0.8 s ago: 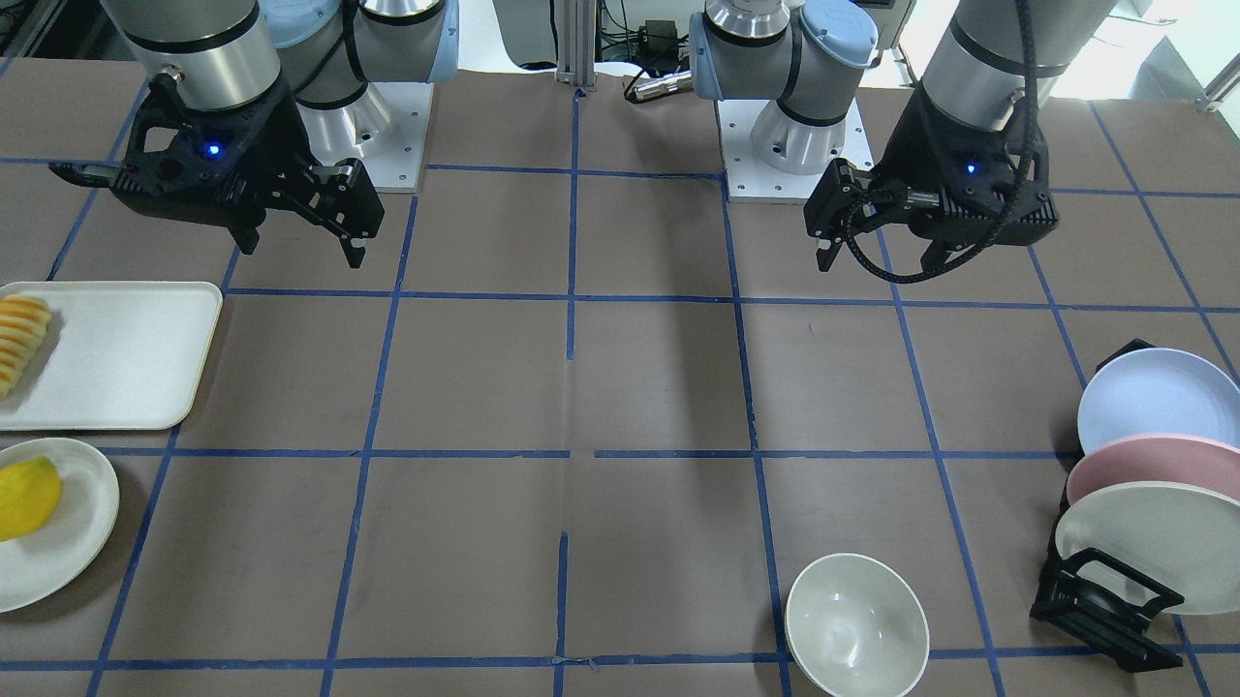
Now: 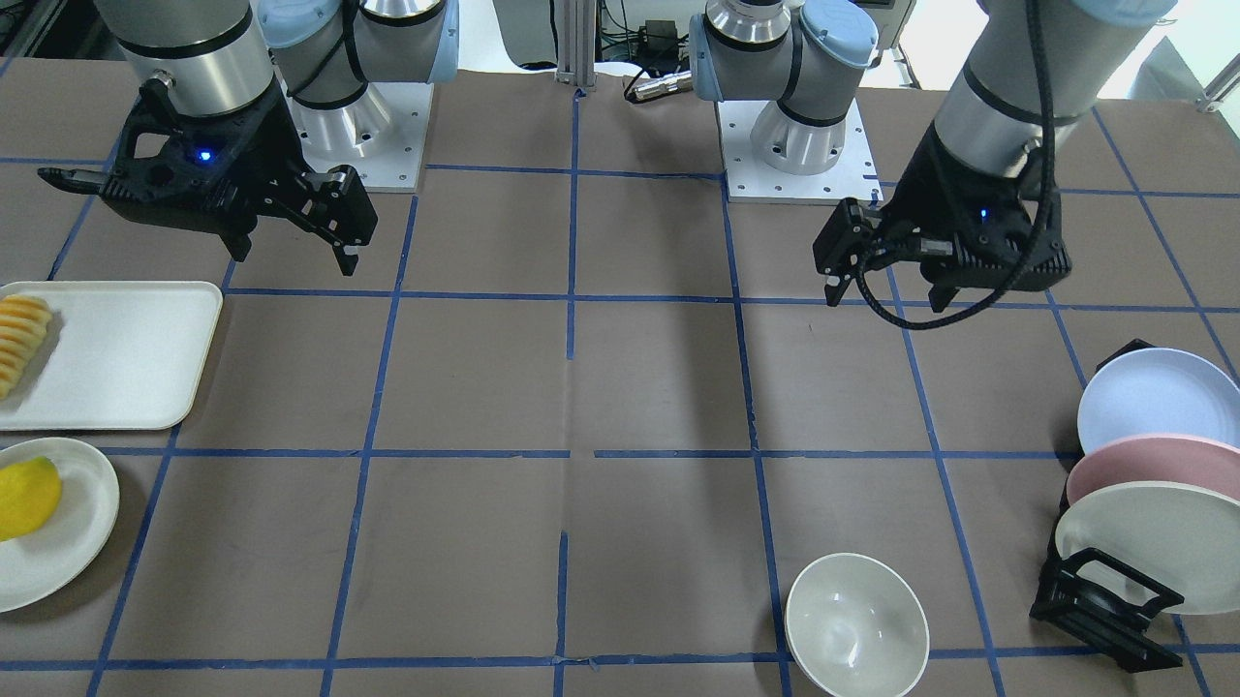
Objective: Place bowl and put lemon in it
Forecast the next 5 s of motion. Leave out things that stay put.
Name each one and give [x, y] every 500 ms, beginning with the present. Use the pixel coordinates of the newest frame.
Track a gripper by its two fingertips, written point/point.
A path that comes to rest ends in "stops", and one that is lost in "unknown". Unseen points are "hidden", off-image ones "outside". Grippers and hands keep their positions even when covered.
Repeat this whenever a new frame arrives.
white bowl: [856, 625] [856, 625] [856, 625] [856, 623] [855, 621] [842, 603] [807, 571] [719, 528] [630, 486] [555, 449] [559, 451]
yellow lemon: [21, 498] [21, 498] [21, 498] [21, 498] [21, 498] [18, 498] [22, 494] [69, 466] [115, 437] [178, 414] [343, 426]
robot's left gripper: [929, 313]/[834, 308] [966, 509]/[877, 505] [949, 603]/[871, 599] [928, 621]/[863, 617] [906, 622]/[893, 622] [907, 620]/[907, 620] [859, 569]/[859, 569] [680, 492]/[680, 492] [623, 471]/[623, 471] [620, 458]/[620, 458] [698, 448]/[633, 448]
robot's right gripper: [345, 271]/[246, 257] [164, 309]/[57, 298] outside [1, 417]/outside [32, 471]/outside [55, 485]/outside [31, 482]/outside outside [43, 379]/outside [233, 395]/[172, 398] [428, 398]/[370, 397]

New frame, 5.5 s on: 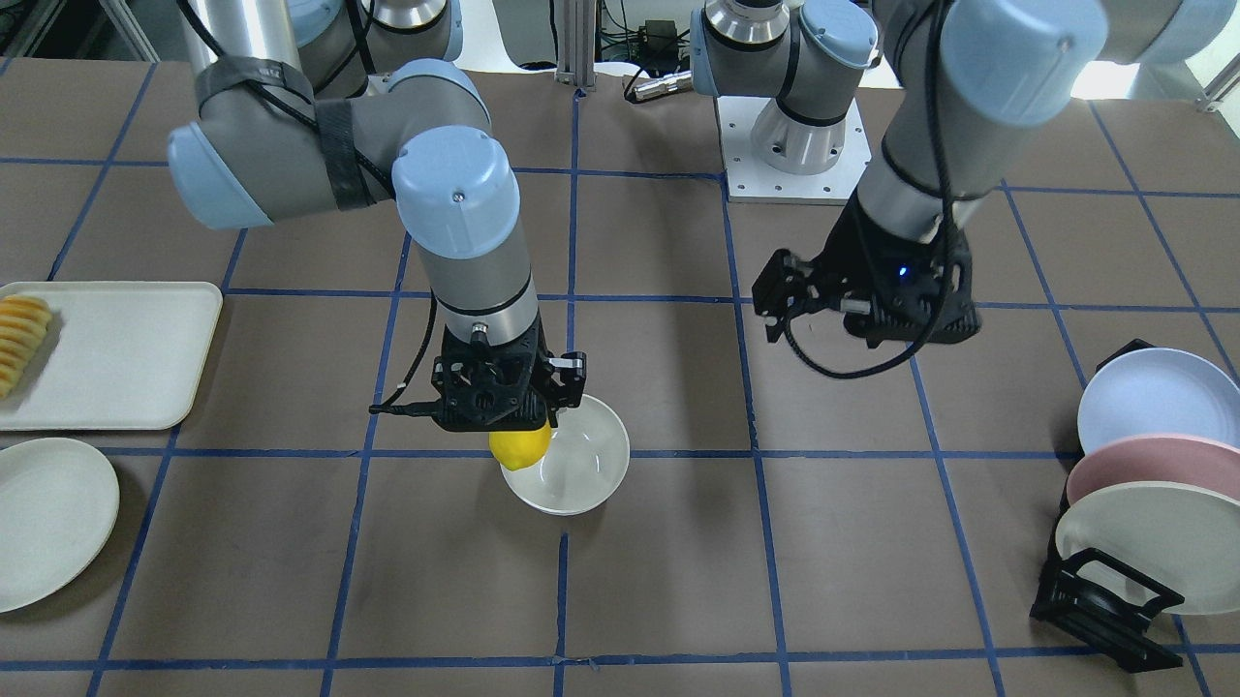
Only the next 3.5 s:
yellow lemon: [521, 440] [540, 453] [559, 467] [573, 476] [571, 468] stops
robot's left gripper: [861, 343]/[771, 338] [893, 278]/[799, 271] [915, 266]/[819, 261] [926, 260]/[829, 257] stops
robot's right gripper: [550, 420]/[497, 421] [593, 441]/[545, 446] [595, 451]/[550, 457] [597, 455]/[548, 462] [600, 402]/[521, 414] [538, 291]/[445, 298] [421, 254]/[321, 254] [377, 250]/[276, 248]

